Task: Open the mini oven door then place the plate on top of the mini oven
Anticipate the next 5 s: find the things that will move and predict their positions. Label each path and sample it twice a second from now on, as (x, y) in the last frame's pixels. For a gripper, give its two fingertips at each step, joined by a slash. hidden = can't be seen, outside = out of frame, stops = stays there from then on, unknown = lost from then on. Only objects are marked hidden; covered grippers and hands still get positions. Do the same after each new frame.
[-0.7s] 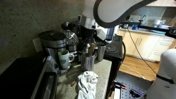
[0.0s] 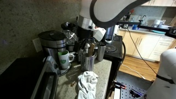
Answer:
mini oven glass door: (49, 89) (50, 89) (50, 89) (50, 89) (51, 89) (52, 89) (58, 90) (64, 92) (65, 92) (66, 92) (66, 93)
gripper: (82, 48)/(76, 55) (70, 57)/(58, 63) (69, 64)/(54, 71) (66, 70)/(50, 75) (65, 74)/(50, 81) (67, 74)/(52, 80) (77, 76)/(63, 82) (85, 77)/(72, 83) (86, 78)/(73, 83) (88, 79)/(75, 84) (89, 79)/(76, 83)

